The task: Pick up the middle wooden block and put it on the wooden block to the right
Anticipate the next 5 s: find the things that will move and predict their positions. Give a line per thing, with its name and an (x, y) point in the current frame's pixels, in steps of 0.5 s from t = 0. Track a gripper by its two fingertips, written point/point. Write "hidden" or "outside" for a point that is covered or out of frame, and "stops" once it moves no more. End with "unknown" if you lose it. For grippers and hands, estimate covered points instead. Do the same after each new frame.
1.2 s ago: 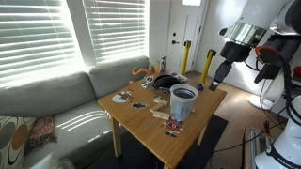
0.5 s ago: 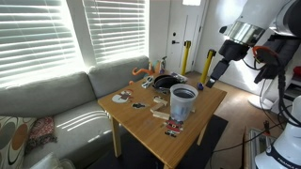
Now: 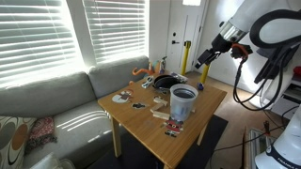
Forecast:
gripper: (206, 64)/(197, 67) (216, 73)/(209, 78) (221, 73)/(215, 78) (210, 70)/(198, 72) (198, 74)/(185, 74) (198, 77)/(185, 76) (201, 84)/(186, 81) (199, 90)/(183, 86) (196, 92)/(181, 87) (192, 97)/(179, 93) (187, 98)/(182, 97)

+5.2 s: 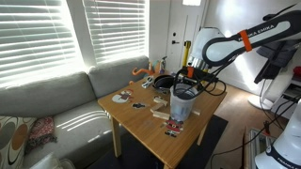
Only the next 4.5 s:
gripper: (187, 98)/(182, 97) (188, 82)/(183, 81) (190, 71)/(186, 68) (194, 83)/(190, 80) (196, 86)/(192, 83) (195, 88)/(192, 85) (196, 90)/(193, 87) (196, 93)/(193, 90) stops

